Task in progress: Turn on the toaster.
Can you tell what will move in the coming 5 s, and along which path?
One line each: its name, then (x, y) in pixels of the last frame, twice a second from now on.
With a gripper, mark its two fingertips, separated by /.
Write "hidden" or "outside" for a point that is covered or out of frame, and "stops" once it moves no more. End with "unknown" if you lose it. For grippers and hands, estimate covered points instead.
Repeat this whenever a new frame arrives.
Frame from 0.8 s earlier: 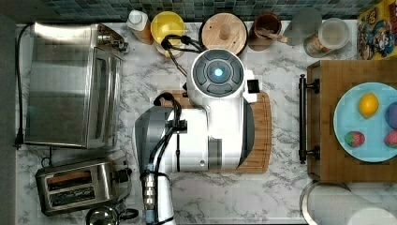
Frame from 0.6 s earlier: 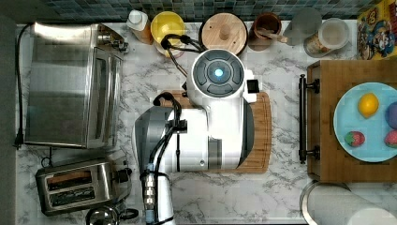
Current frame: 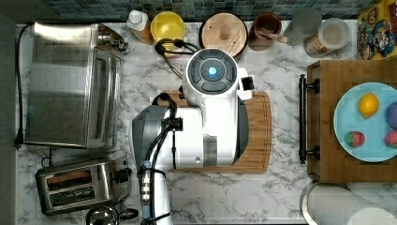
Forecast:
gripper: (205, 107)/(200, 103) (184, 113)/(179, 111) (160, 140)/(154, 139) (148, 158)/(142, 158) (135, 166)/(130, 166) (128, 172)/(122, 173) (120, 173)/(114, 175) (127, 176)/(122, 177) stops

